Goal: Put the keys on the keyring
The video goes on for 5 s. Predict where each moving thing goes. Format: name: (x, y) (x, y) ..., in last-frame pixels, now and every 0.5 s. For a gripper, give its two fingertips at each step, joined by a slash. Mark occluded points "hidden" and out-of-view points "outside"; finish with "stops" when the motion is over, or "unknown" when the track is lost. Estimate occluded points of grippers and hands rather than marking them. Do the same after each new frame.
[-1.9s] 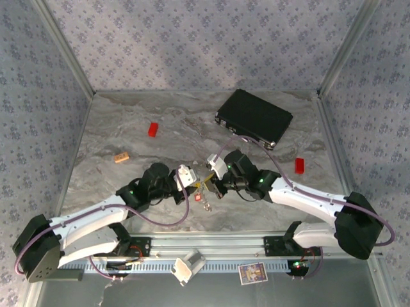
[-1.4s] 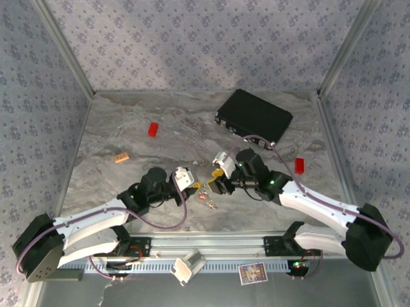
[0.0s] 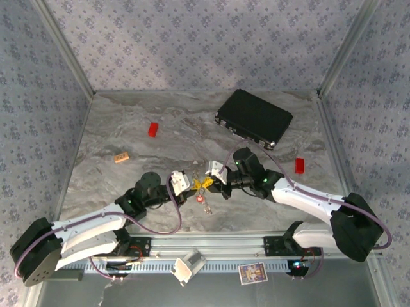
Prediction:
robot's right gripper: (203, 185)/(203, 185) (204, 187)/(204, 187) (204, 188)/(204, 188) (209, 189)/(210, 181) stops

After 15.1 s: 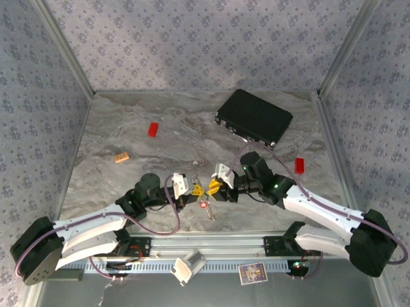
key with green tag: (206, 196) hidden hidden hidden hidden (205, 184) (206, 186) (208, 190) (210, 190) (207, 192) (206, 193)
robot's left gripper: (204, 191)/(204, 191) (204, 190)/(204, 190) (204, 185)/(206, 191) (207, 191)/(207, 192) (207, 184)/(207, 184) (202, 180)/(202, 180) (204, 183)/(204, 184) stops
robot's right gripper: (208, 192)/(209, 187) (206, 191)/(206, 191) (208, 191)/(208, 191) (209, 193)/(210, 190) (215, 183)/(217, 175) (218, 180)/(221, 172) (210, 183)/(212, 176) (207, 186)/(207, 180) (206, 184)/(206, 184) (206, 188)/(206, 188) (207, 190)/(208, 183)

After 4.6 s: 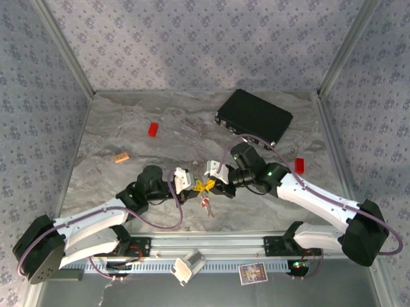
large metal keyring: (205, 194) (205, 194) (204, 194) (203, 194) (201, 194) (203, 193) (203, 193) (206, 192) (208, 186) (206, 183) (199, 183)
key with red tag: (204, 202) (203, 202) (203, 202) (202, 202) (201, 204) (202, 202) (202, 200) (206, 198) (210, 194) (210, 192) (204, 193)
key with green tag: (206, 193) (206, 193) (205, 193) (204, 191) (204, 191) (206, 187) (206, 185) (209, 183) hidden hidden hidden
robot's left gripper: (204, 187)/(204, 187) (204, 185)/(204, 185) (204, 185)/(204, 185) (203, 186)/(203, 186) (203, 186)/(203, 186) (203, 186)/(203, 186) (202, 186)/(203, 186) (203, 182)/(203, 182) (202, 173)/(207, 187) (156, 140)/(179, 149) (131, 145)/(154, 140)
robot's right gripper: (206, 188)/(206, 186) (206, 189)/(207, 182) (206, 189)/(206, 182) (208, 191)/(210, 181) (204, 193)/(206, 183) (205, 188)/(205, 185) (207, 182)/(207, 182) (211, 180)/(211, 180) (213, 177)/(213, 177) (198, 176)/(198, 176) (178, 175)/(178, 175)

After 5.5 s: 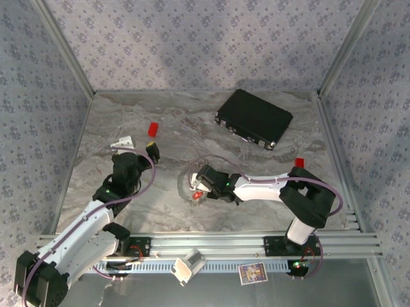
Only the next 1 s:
robot's left gripper: (127, 150)/(151, 144) (121, 149)/(145, 144) (108, 155)/(131, 151)
robot's right gripper: (213, 182)/(213, 181) (230, 172)/(236, 164) (279, 153)/(291, 152)

